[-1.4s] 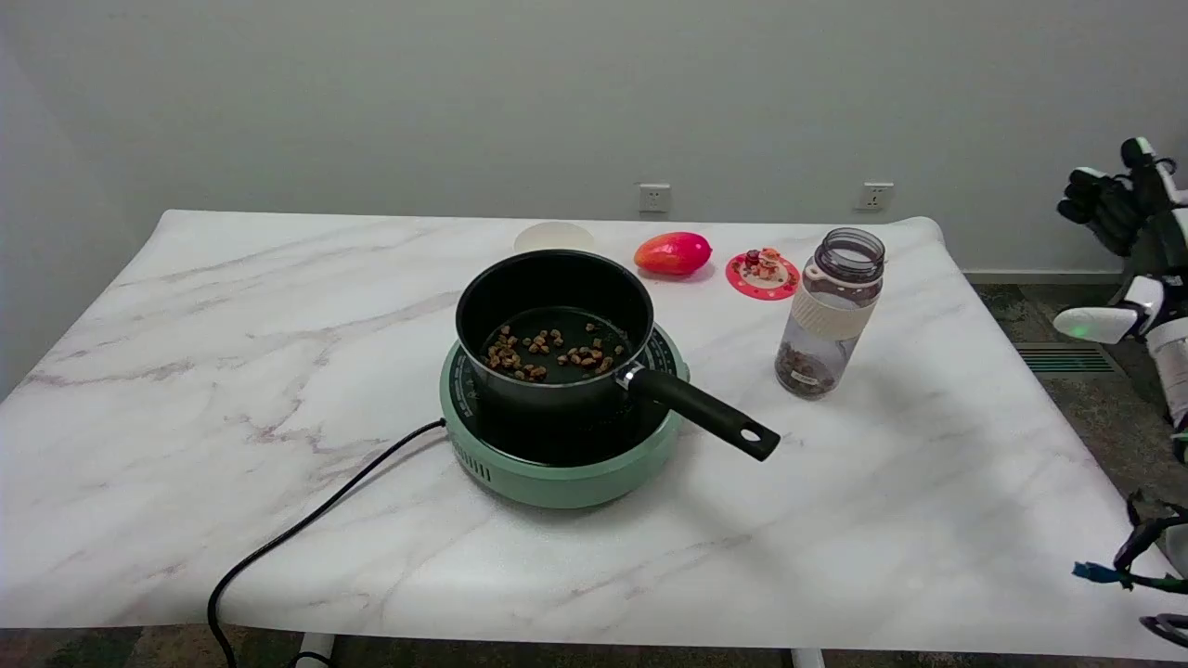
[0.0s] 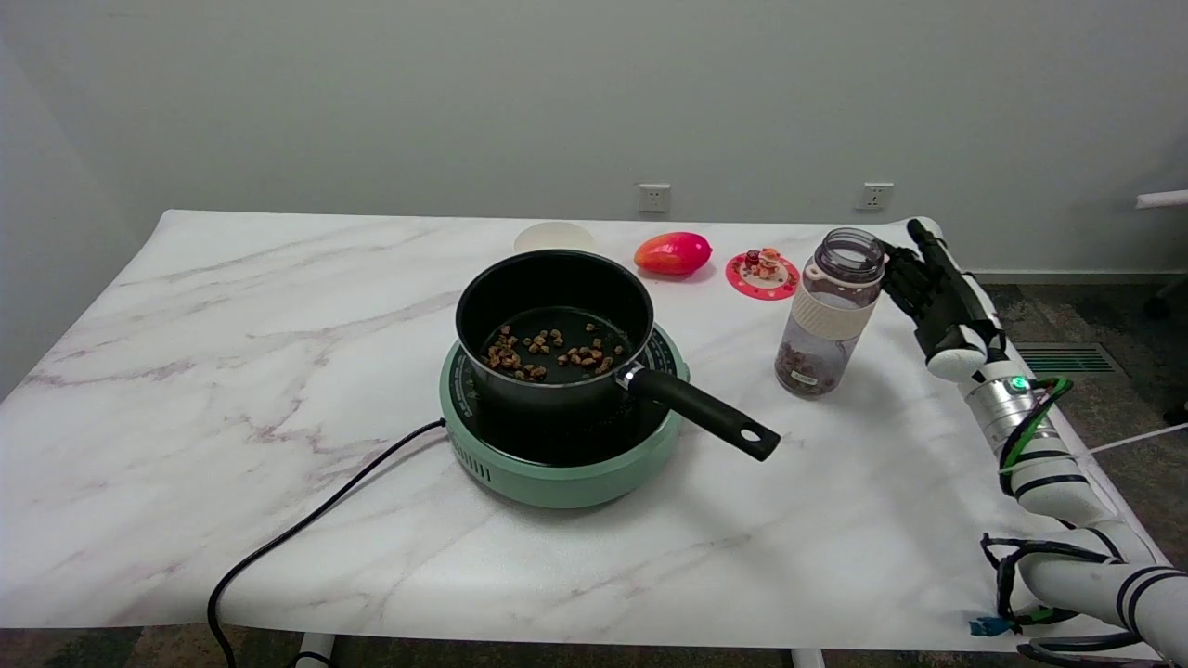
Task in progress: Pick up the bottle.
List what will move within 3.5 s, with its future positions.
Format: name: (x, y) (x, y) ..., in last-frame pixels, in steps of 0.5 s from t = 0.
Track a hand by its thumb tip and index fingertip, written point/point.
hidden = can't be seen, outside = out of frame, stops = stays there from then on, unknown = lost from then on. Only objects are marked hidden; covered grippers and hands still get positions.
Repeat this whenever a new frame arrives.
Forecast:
robot hand: (937, 369)/(913, 223) (899, 360)/(867, 215) (875, 360)/(840, 216) (850, 357)/(828, 219) (820, 344)/(817, 226) (791, 330)/(806, 234) (802, 330)/(807, 239) (804, 328)/(832, 247)

